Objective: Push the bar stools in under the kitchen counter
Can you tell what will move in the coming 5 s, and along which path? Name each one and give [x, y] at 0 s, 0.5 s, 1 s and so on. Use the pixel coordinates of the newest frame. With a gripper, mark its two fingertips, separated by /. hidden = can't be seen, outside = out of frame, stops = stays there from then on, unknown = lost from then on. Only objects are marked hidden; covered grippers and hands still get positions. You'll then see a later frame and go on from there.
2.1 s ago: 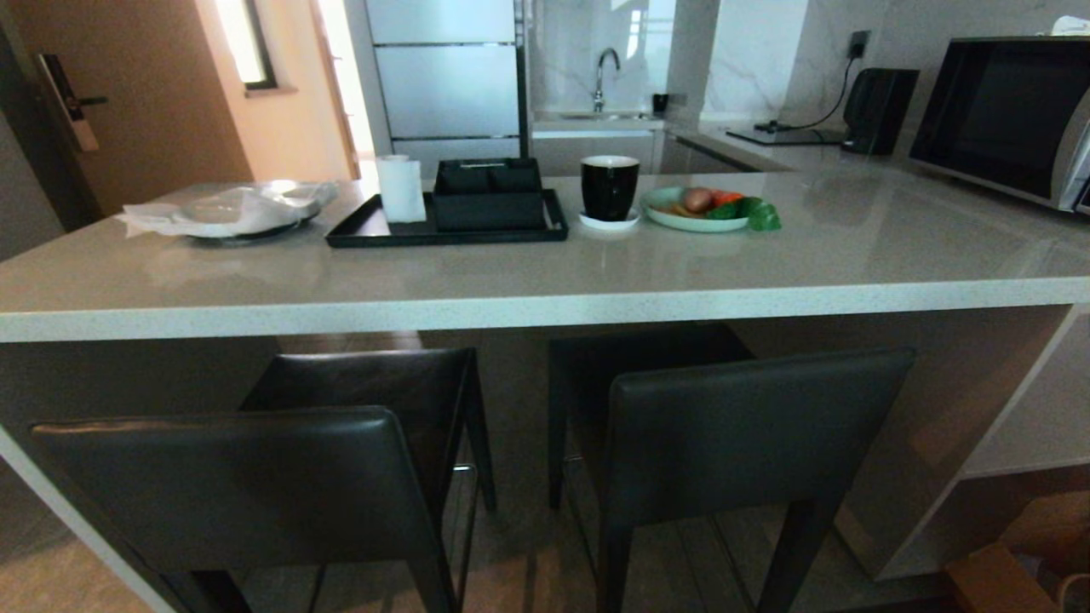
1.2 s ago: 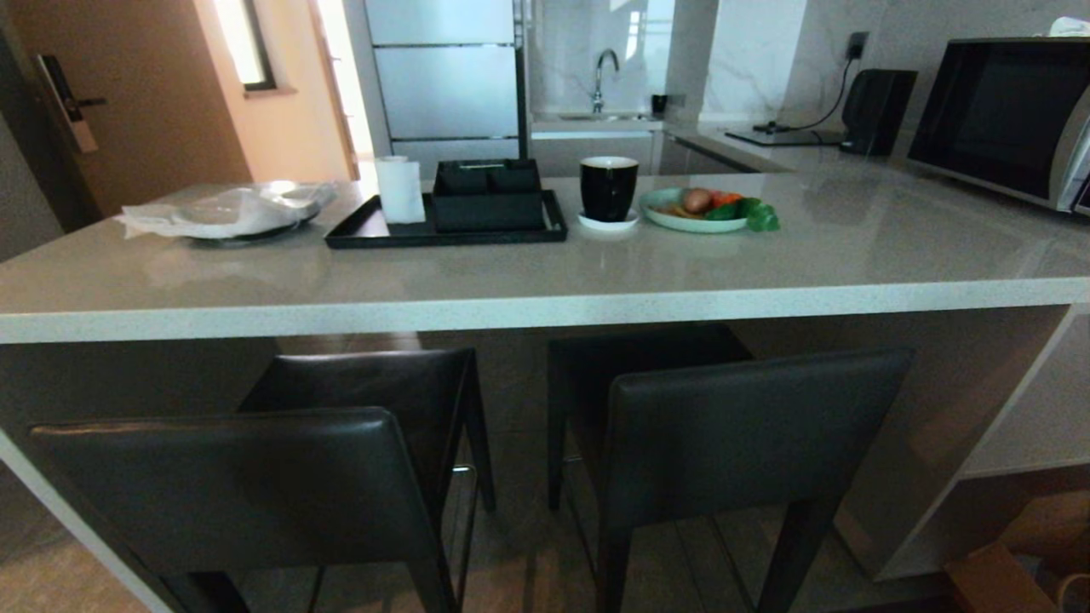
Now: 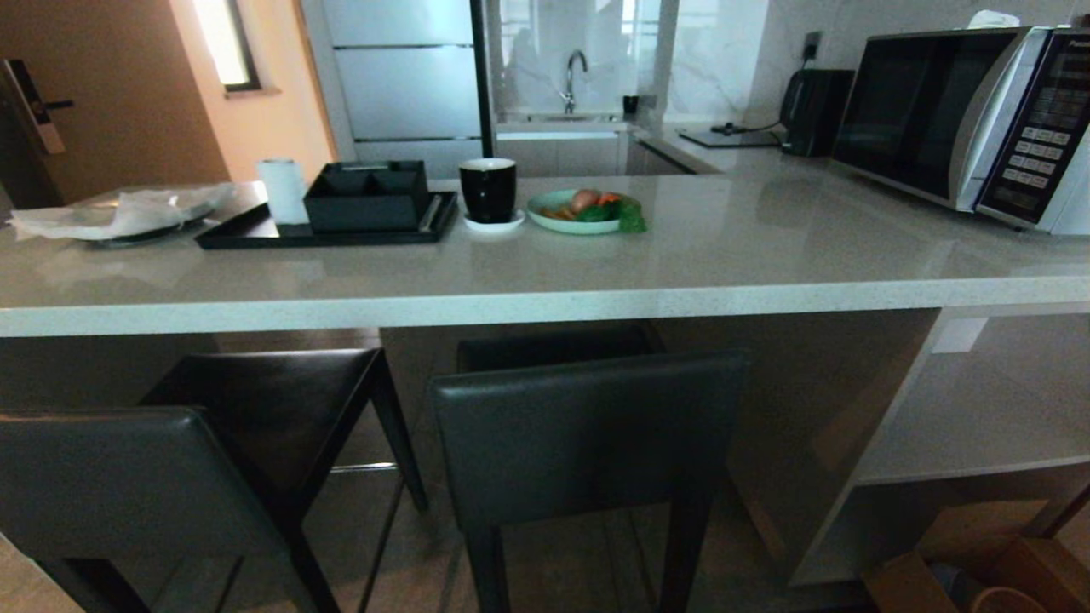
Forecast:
black leather bar stool: [588, 456] [576, 447] [563, 438] [559, 418] [559, 405] stops
robot's left gripper: outside outside outside outside outside outside outside [121, 456]/[125, 456] [274, 361]/[277, 361] [299, 372]/[301, 372] [305, 360]/[346, 363]
robot's right gripper: outside outside outside outside outside outside outside [1036, 482]/[1038, 482] [875, 377]/[877, 377] [834, 364]/[835, 364] [812, 358]/[844, 357]

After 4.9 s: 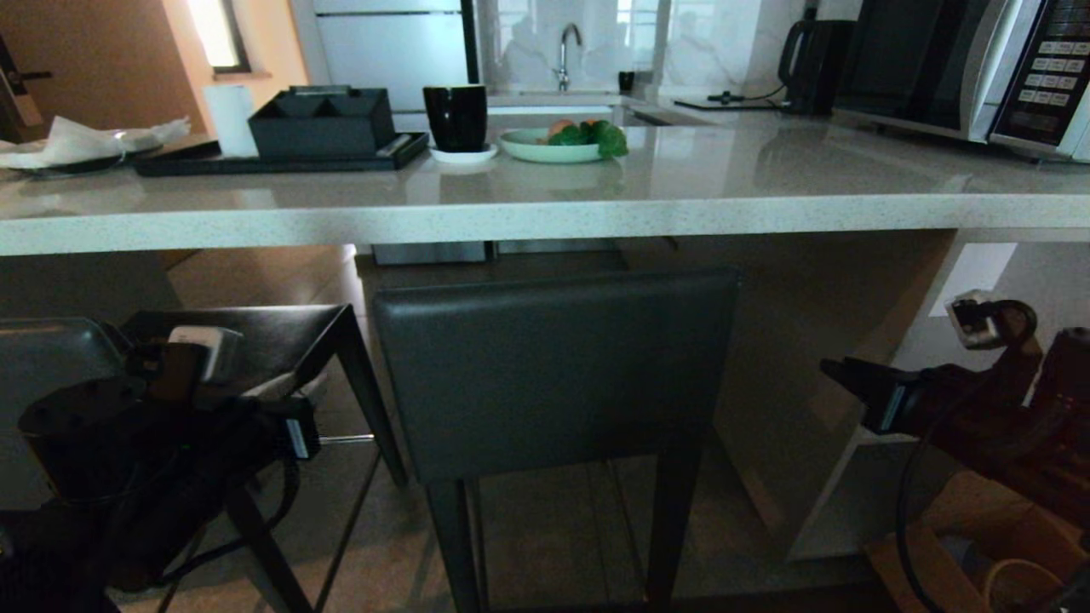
robot's left gripper: [301, 367]/[329, 369] [322, 371]/[371, 384] [360, 366]/[399, 398] [380, 363]/[422, 395] [396, 346]/[438, 378] [426, 336]/[467, 370] [438, 325]/[478, 358] [439, 323]/[479, 353] [438, 330]/[476, 364] [452, 333]/[486, 373] [450, 339]/[485, 379]
robot's right gripper: [822, 359]/[844, 358] [802, 354]/[839, 345] [788, 367]/[802, 339] [745, 348]/[741, 311] [723, 358]/[707, 315] [710, 350]/[696, 311] [692, 366]/[676, 324] [696, 378]/[676, 334] [693, 341]/[683, 308] [682, 358]/[671, 324] [681, 374]/[670, 341]

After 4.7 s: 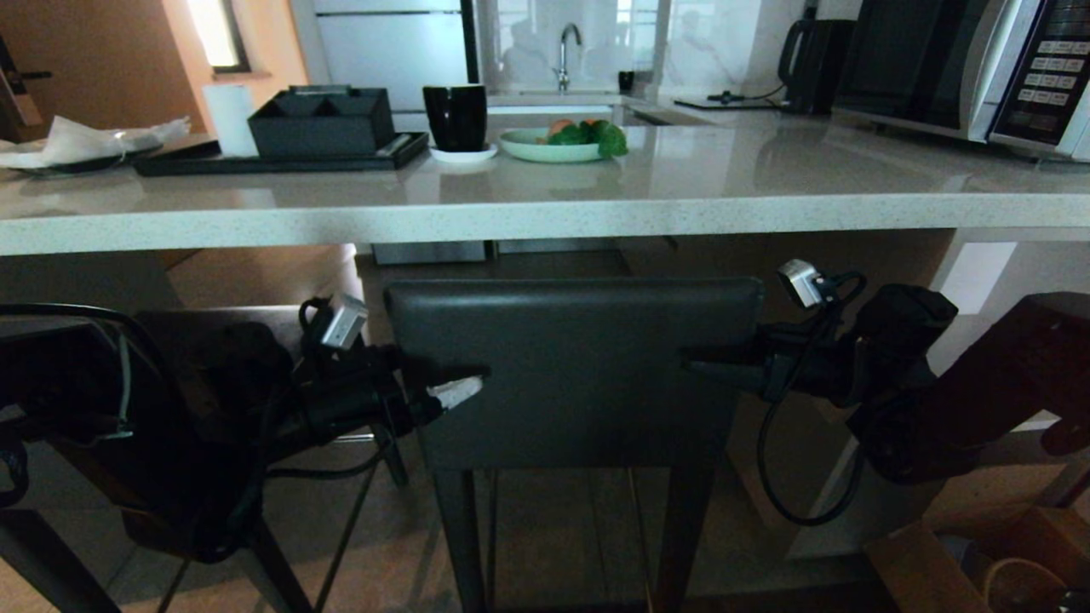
black leather bar stool: [572, 404] [572, 404] [572, 404] [573, 404] [575, 404] [579, 407] [585, 413] [599, 414] [613, 414] stops
robot's left gripper: [451, 333]/[486, 373] [450, 341]/[485, 380] [449, 346]/[484, 385] [452, 348]/[487, 390] [458, 351]/[495, 392] [463, 354]/[500, 397] [469, 361]/[510, 405] [491, 361]/[534, 406] [511, 367]/[556, 414] [461, 380]/[505, 423] [418, 383]/[464, 421]
robot's right gripper: [681, 360]/[670, 326] [680, 375]/[671, 343] [679, 382]/[670, 350] [679, 384]/[670, 352] [680, 387]/[671, 354] [683, 393]/[674, 359] [687, 403]/[677, 367] [694, 394]/[687, 361] [707, 389]/[702, 359] [727, 387]/[721, 359] [787, 377]/[780, 352]

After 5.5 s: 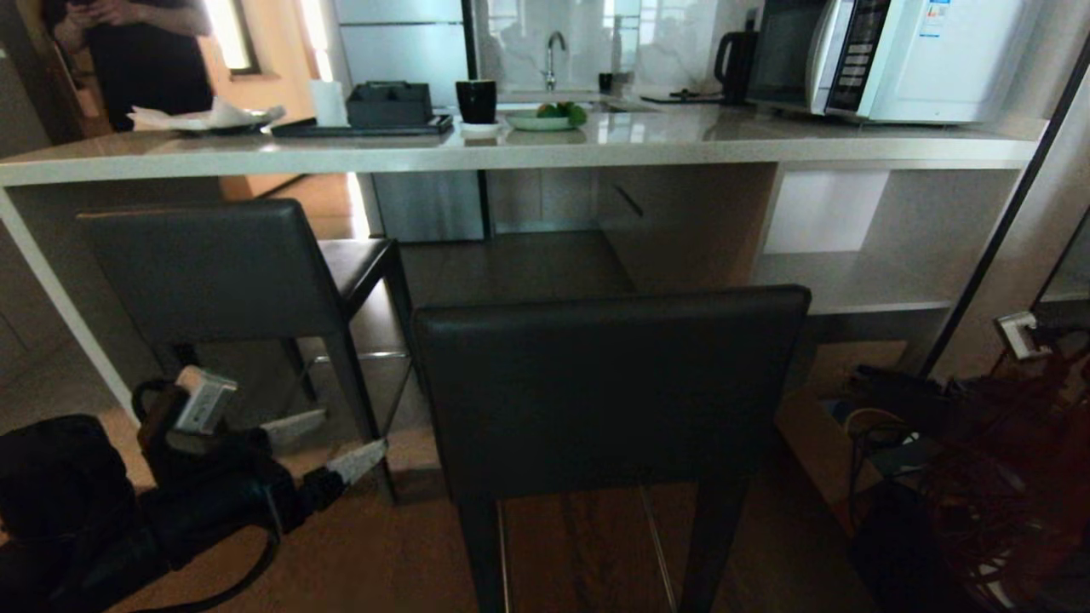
robot's left gripper: [331, 404]/[387, 434] [229, 361]/[328, 353] [167, 363]/[283, 344] [49, 360]/[195, 338] outside/[28, 346] outside outside outside outside outside outside
robot's right gripper: [845, 377]/[854, 364] [874, 334]/[945, 343] [919, 296]/[1018, 320] [994, 315]/outside outside outside outside outside outside outside outside

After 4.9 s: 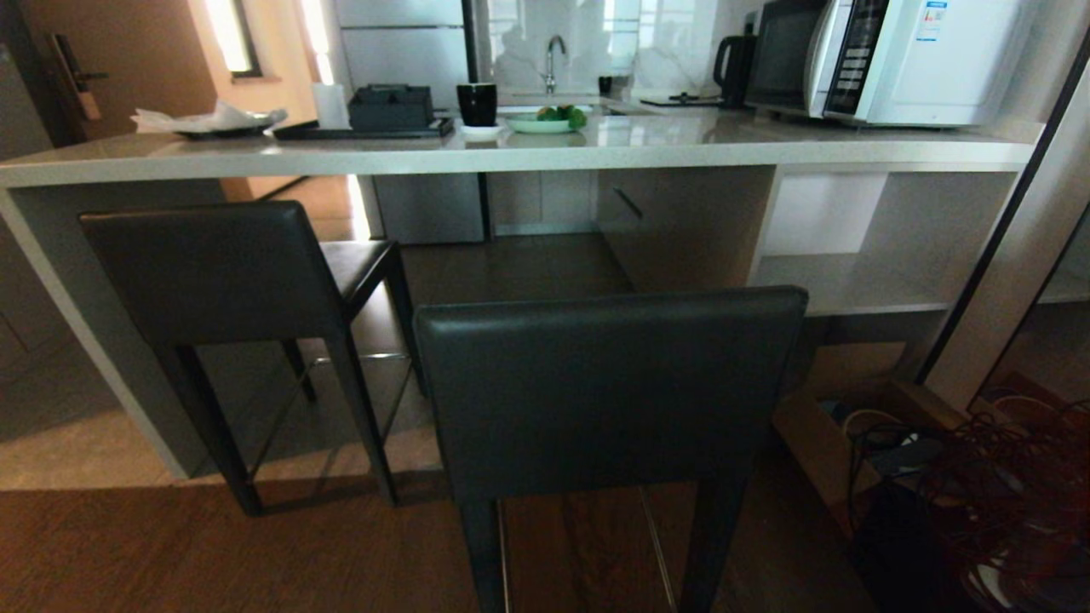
black leather bar stool: [608, 419] [608, 419] [608, 419] [608, 419] [608, 419] [608, 419] [608, 419] [608, 419] [653, 420] [720, 421] [781, 421]

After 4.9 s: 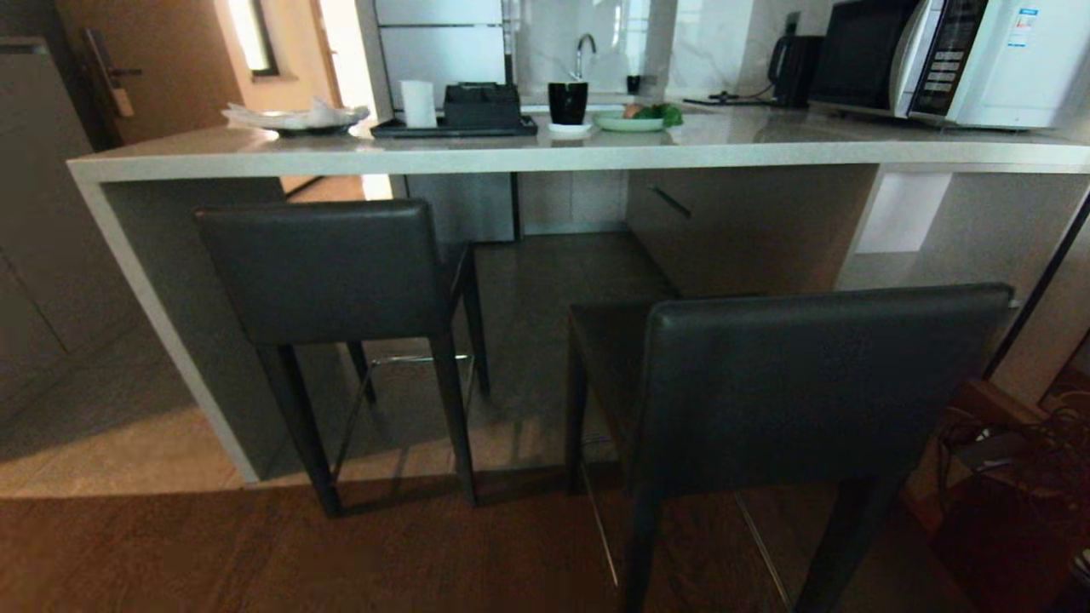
black leather bar stool: [766, 421] [822, 421] [865, 422] [894, 421] [896, 419] [926, 441] [940, 470] [947, 475] [964, 469] [977, 465] [978, 465]

